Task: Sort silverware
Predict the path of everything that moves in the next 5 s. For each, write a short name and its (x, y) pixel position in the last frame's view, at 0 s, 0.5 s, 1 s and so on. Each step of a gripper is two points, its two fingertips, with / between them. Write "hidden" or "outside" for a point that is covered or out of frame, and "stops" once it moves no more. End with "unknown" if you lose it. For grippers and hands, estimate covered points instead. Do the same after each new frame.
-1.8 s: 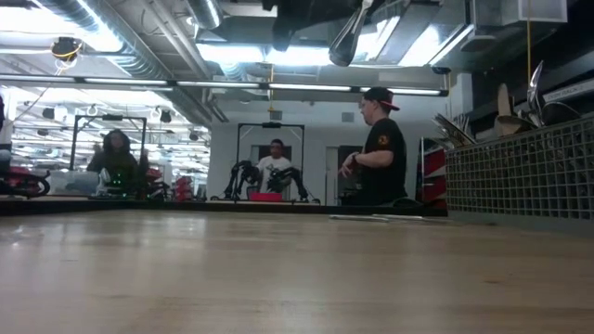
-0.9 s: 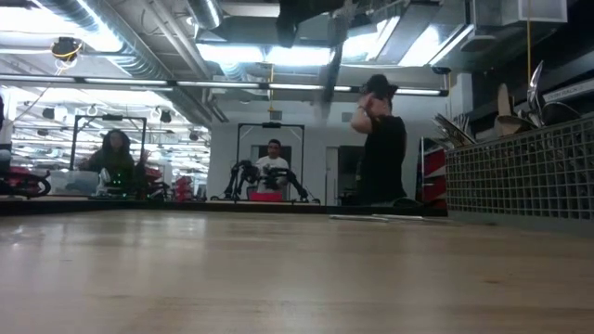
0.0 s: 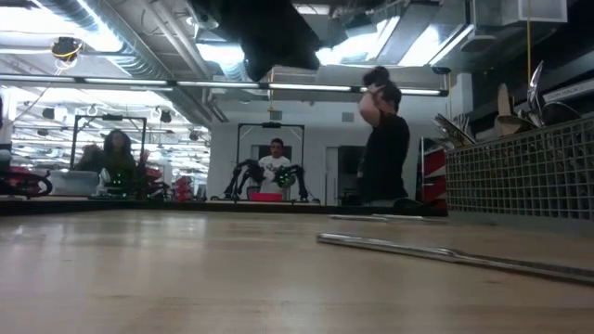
silver table knife: (459, 257) (459, 257) (453, 256) (410, 248) (359, 239) (334, 233) (330, 232) (331, 232) (332, 232) (353, 228) (369, 231)
robot's left gripper: (320, 65)/(320, 50) (408, 113)/(407, 103) (402, 244)/(398, 248) (332, 280)/(328, 284) (295, 255)/(294, 255) (284, 246)/(285, 246) (285, 247)/(284, 248) (287, 250)/(287, 252) (291, 246)/(292, 247) (322, 232)/(324, 231) (340, 218)/(341, 218)
robot's right gripper: (367, 12)/(366, 12) (415, 5)/(414, 4) outside outside outside (478, 27)/(479, 28) (448, 44)/(448, 45) (448, 54)/(447, 55) (442, 40)/(441, 42) (444, 34)/(438, 45) (462, 52)/(452, 62)

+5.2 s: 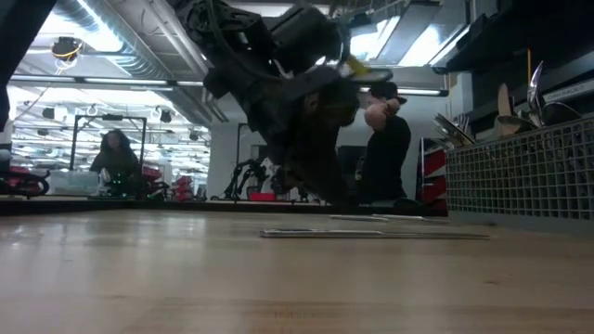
silver table knife: (373, 235) (373, 235) (373, 235) (334, 232) (251, 232) (215, 232) (213, 232) (214, 232) (234, 232) (254, 227) (295, 211)
robot's left gripper: (349, 212)/(349, 212) (379, 205)/(386, 207) (360, 246)/(367, 251) (290, 254)/(291, 255) (203, 250)/(202, 250) (178, 237)/(176, 237) (187, 249)/(185, 251) (189, 246)/(188, 248) (212, 232)/(212, 233) (229, 231)/(229, 231) (277, 217)/(279, 215)

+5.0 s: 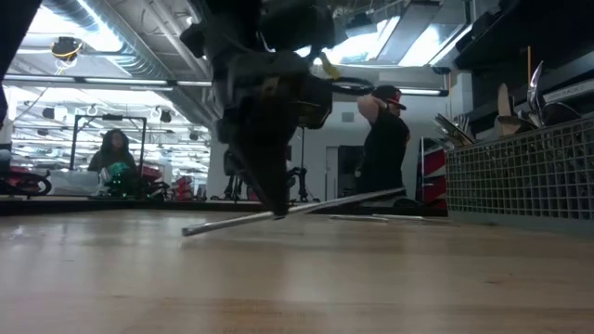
silver table knife: (295, 211) (356, 157) (373, 136) (384, 116) (386, 112) (395, 98) (395, 98) (395, 98) (394, 95) (394, 95) (430, 135)
robot's left gripper: (277, 217)/(279, 215) (338, 167)/(340, 161) (362, 143)/(364, 135) (377, 119)/(379, 110) (378, 118)/(380, 109) (390, 105)/(391, 95) stops
robot's right gripper: (470, 59)/(457, 69) (488, 54)/(469, 63) (496, 54)/(474, 60) (497, 57)/(474, 61) (499, 61)/(476, 64) (493, 67)/(472, 70) (491, 70)/(470, 73) (478, 85)/(472, 85) (472, 74)/(468, 75) (478, 72)/(474, 72) (483, 69)/(479, 69)

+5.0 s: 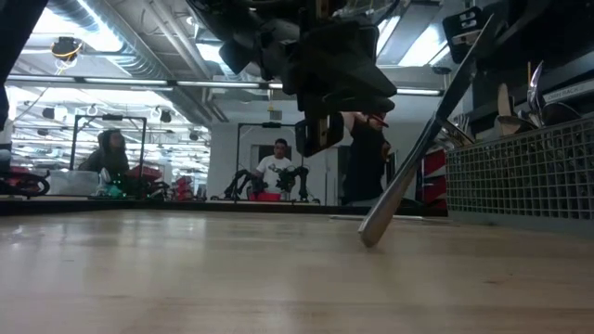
silver table knife: (430, 135) (430, 135) (430, 135) (430, 135) (430, 135) (429, 136) (444, 164) (511, 259) (515, 262) (510, 261) (475, 255)
robot's left gripper: (389, 107)/(391, 98) (391, 108)/(392, 99) (404, 128)/(405, 124) (429, 43)/(433, 39) (437, 28)/(450, 12) (449, 36)/(471, 11) (455, 87)/(479, 73) (465, 93)/(490, 75) (441, 170)/(460, 156) (431, 252)/(447, 262) (374, 272)/(380, 285)
robot's right gripper: (483, 69)/(479, 69) (482, 70)/(478, 71) (482, 70)/(478, 71) (483, 71)/(479, 71) (483, 71)/(479, 71) (483, 70)/(479, 71) (483, 70)/(478, 71) (482, 70)/(478, 71) (479, 70)/(474, 73) (476, 58)/(454, 74) (476, 40)/(451, 60)

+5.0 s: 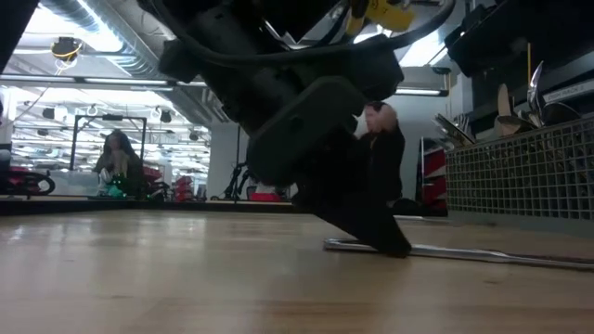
silver table knife: (475, 255) (444, 247) (430, 241) (433, 238) (424, 234) (420, 233) (419, 231) (417, 214) (416, 139) (414, 64) (413, 44)
robot's left gripper: (374, 272)/(380, 285) (320, 277)/(322, 285) (327, 269)/(330, 271) (356, 243)/(360, 242) (351, 241)/(356, 237) (350, 240)/(355, 234) (348, 237)/(354, 230) (363, 230)/(367, 224) (327, 163)/(329, 158) (284, 49)/(285, 44) (345, 0)/outside
robot's right gripper: (476, 40)/(451, 60) (500, 41)/(468, 67) (504, 73)/(472, 97) (507, 86)/(475, 107) (516, 191)/(485, 195) (492, 251)/(466, 240) (482, 256)/(472, 251) (474, 250)/(473, 250) (464, 184)/(463, 184) (452, 69)/(452, 68) (452, 45)/(451, 45)

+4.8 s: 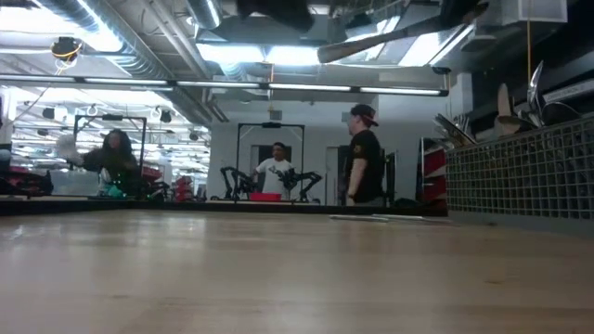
silver table knife: (404, 33) (427, 60) (432, 57) (419, 51) (408, 49) (411, 66) (407, 77) (391, 75) (355, 78) (348, 76) (316, 74)
robot's left gripper: (305, 34)/(308, 30) (386, 15)/(390, 11) (446, 29)/(454, 25) (458, 41)/(467, 36) (458, 51)/(459, 50) (455, 56)/(456, 56) (443, 77)/(443, 77) (431, 82)/(431, 82) (389, 84)/(389, 84) (388, 85)/(388, 85) (355, 113)/(355, 113)
robot's right gripper: (445, 35)/(445, 35) (469, 55)/(469, 55) (491, 44)/(490, 44) (476, 41)/(476, 41) (470, 39)/(470, 40) (468, 36)/(457, 44) (454, 27)/(449, 31) (450, 22)/(448, 23) (448, 23)/(447, 23) (420, 20)/(419, 21) (435, 29)/(434, 29)

